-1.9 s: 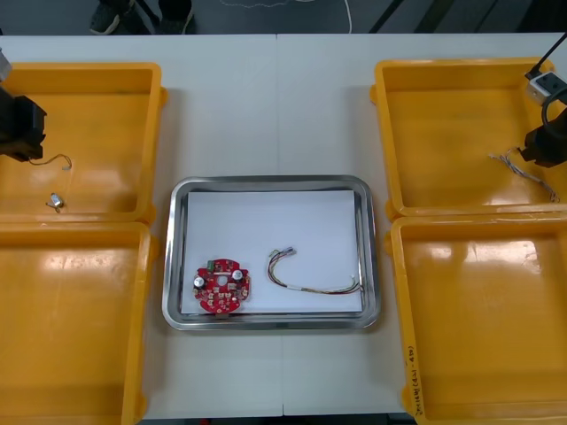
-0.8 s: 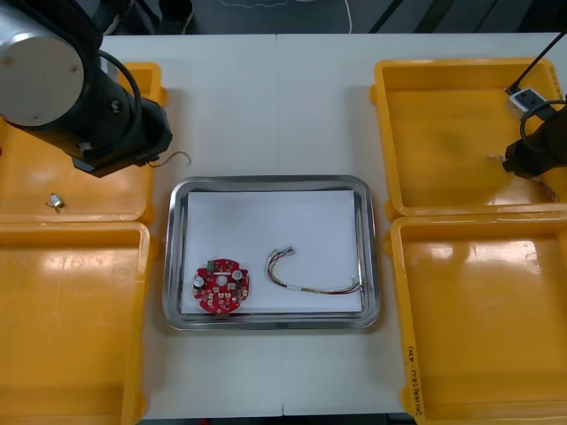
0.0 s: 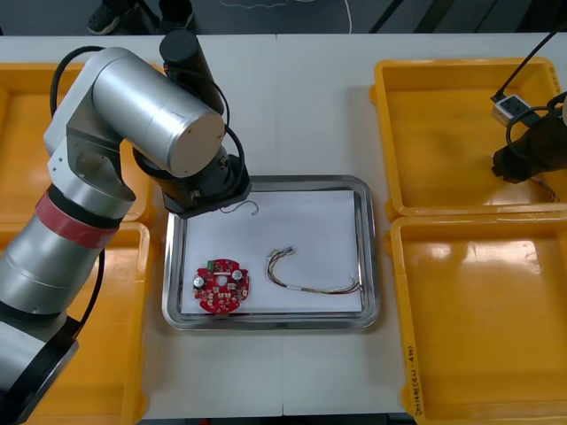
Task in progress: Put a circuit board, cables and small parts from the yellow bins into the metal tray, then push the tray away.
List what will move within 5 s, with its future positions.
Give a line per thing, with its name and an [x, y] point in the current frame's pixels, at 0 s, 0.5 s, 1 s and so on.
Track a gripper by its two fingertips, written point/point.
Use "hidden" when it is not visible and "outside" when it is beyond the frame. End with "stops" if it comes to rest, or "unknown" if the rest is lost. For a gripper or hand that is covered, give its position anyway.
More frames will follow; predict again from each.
small metal part with short wire: [235, 205] [239, 217] [236, 220] [232, 224] stops
twisted grey-white cable: [526, 174] [526, 174] [524, 174] [496, 170] [482, 168] [477, 169] [472, 169] stops
robot's left gripper: [228, 205]/[221, 207] [233, 219]/[226, 220] [230, 220]/[223, 222] [234, 226]/[211, 230] [237, 213]/[209, 218] [225, 169]/[195, 175] [191, 126]/[158, 133] [132, 118]/[99, 128] [91, 126]/[60, 138] [68, 129]/[37, 137] [62, 154]/[32, 155]
robot's right gripper: [492, 172]/[508, 163] [501, 168]/[502, 168] [499, 172]/[499, 172] [462, 152]/[463, 152] [450, 158]/[465, 150] [452, 164]/[468, 156] [468, 170]/[484, 159] [471, 171]/[488, 161] [470, 176]/[487, 165] [461, 179]/[478, 168] [470, 173]/[471, 172]

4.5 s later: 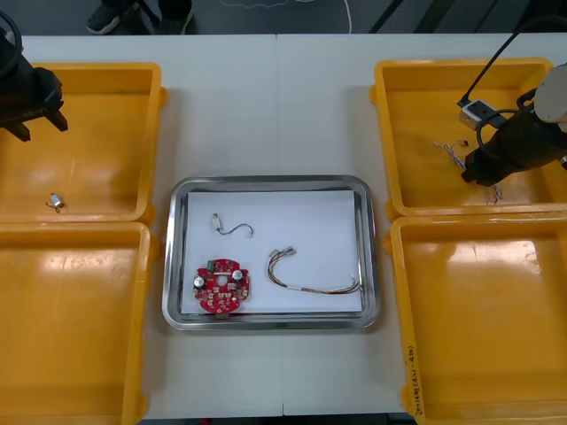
small metal part with short wire: [55, 203] [55, 203] [55, 203] [55, 203] [55, 203] [55, 203] [54, 203] [49, 204] [46, 186] [45, 156] [44, 133]
twisted grey-white cable: [472, 169] [472, 169] [472, 170] [468, 169] [454, 166] [429, 166] [394, 179] [353, 199] [331, 212] [326, 221] [322, 228]
robot's left gripper: [68, 129]/[37, 137] [62, 154]/[32, 155] [62, 171]/[33, 173] [60, 182]/[32, 186] [69, 189]/[42, 193] [77, 195]/[50, 199] [73, 194]/[53, 197] [63, 194]/[62, 194] [67, 181]/[66, 181] [65, 133]/[65, 133] [59, 109]/[59, 109]
robot's right gripper: [461, 179]/[478, 168] [470, 173]/[471, 172] [470, 174]/[471, 174] [465, 174]/[466, 174] [454, 167]/[455, 167] [422, 163]/[423, 163] [392, 182]/[393, 182] [337, 200]/[338, 199] [322, 208]/[323, 207] [315, 216]/[316, 215] [316, 227]/[316, 226]

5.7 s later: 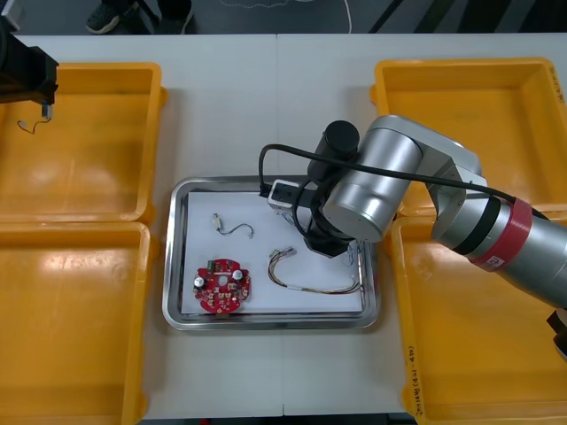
small metal part with short wire: [38, 119] [17, 115] [25, 121] [51, 134] [77, 147] [88, 152] stops
robot's left gripper: [55, 100]/[55, 100] [33, 100]/[32, 100] [45, 94]/[18, 97] [48, 96]/[15, 100] [61, 109]/[30, 112] [71, 119]/[42, 123] [95, 132]/[68, 137] [101, 139]/[75, 143] [104, 136]/[78, 141] [104, 137]/[79, 141] [98, 140]/[83, 143]
robot's right gripper: [315, 239]/[321, 220] [314, 243]/[319, 222] [341, 221]/[350, 202] [373, 217]/[389, 203] [426, 228]/[445, 216] [455, 244]/[479, 239] [486, 266]/[511, 264] [493, 266]/[519, 265] [488, 260]/[518, 260] [483, 257]/[516, 257] [483, 258]/[515, 258]

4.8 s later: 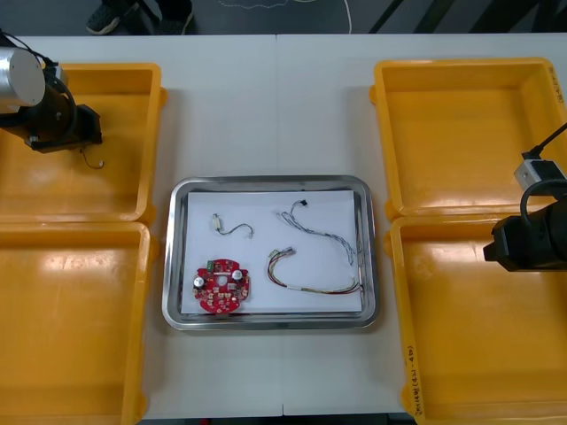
small metal part with short wire: [88, 152] [92, 155] [89, 146] [76, 123] [98, 112] [154, 129] [208, 167] [240, 203] [247, 222] [248, 228] [246, 230]
robot's left gripper: [104, 140]/[79, 144] [93, 141]/[87, 142] [90, 131]/[84, 132] [68, 109]/[61, 109] [99, 97]/[91, 99] [152, 120]/[144, 122] [214, 154]/[207, 156] [230, 198]/[223, 200] [243, 216]/[236, 218] [239, 219]/[233, 221] [241, 223]/[226, 227]

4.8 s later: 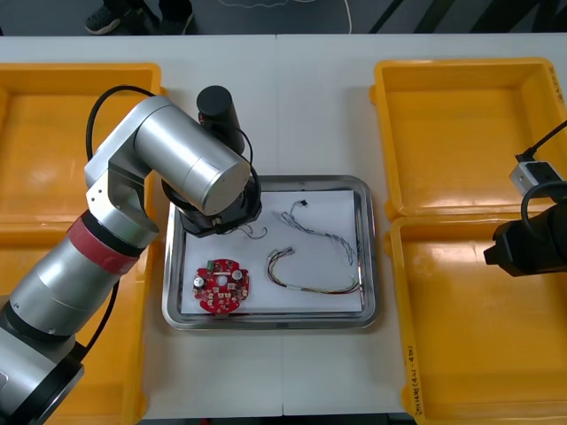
robot's left gripper: [237, 222]/[231, 224] [246, 221]/[219, 229] [237, 201]/[208, 210] [212, 161]/[181, 170] [153, 132]/[120, 144] [84, 154]/[50, 156] [39, 207]/[5, 209] [21, 243]/outside [14, 264]/outside [7, 258]/outside [1, 252]/outside
robot's right gripper: [482, 260]/[513, 257] [482, 259]/[513, 256] [482, 259]/[512, 256] [482, 259]/[512, 256] [482, 259]/[512, 256] [480, 260]/[511, 257] [475, 264]/[504, 258] [433, 266]/[459, 252] [401, 276]/[420, 253] [387, 281]/[400, 253] [341, 288]/[349, 256]

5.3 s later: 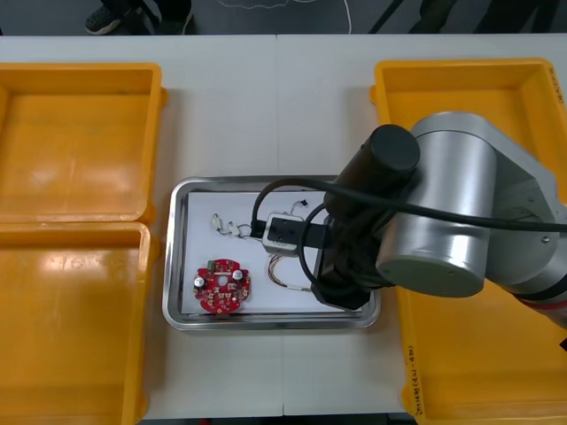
small metal part with short wire: [231, 227] [231, 227] [231, 227] [231, 227] [231, 227] [231, 227] [229, 226] [226, 224] [227, 219] [230, 200] [230, 184]
small metal part with short wire: [248, 232] [248, 232] [248, 232] [248, 232] [248, 232] [248, 232] [247, 230] [244, 227] [244, 222] [246, 205] [247, 188]
twisted grey-white cable: [320, 232] [320, 232] [320, 232] [320, 232] [320, 232] [320, 232] [318, 230] [314, 224] [314, 219] [315, 204] [315, 186]
metal tray with white liner: [271, 252] [271, 252] [271, 252] [271, 252] [271, 252] [271, 252] [270, 251] [268, 247] [268, 241] [268, 223] [268, 206]
red circuit board: [221, 287] [221, 287] [221, 287] [221, 287] [221, 287] [221, 287] [221, 286] [220, 284] [220, 279] [219, 259] [221, 241]
multicoloured cable with white connectors: [312, 275] [312, 275] hidden [312, 275] [312, 275] [312, 275] [311, 273] [309, 268] [309, 262] [309, 245] [310, 226]
robot's right gripper: [319, 289]/[324, 256] [291, 303]/[294, 270] [279, 315]/[278, 282] [275, 325]/[274, 292] [272, 335]/[269, 304] [270, 336]/[267, 305] [268, 337]/[265, 307] [266, 323]/[266, 313] [268, 319]/[268, 309] [266, 296]/[265, 287] [269, 268]/[269, 260]

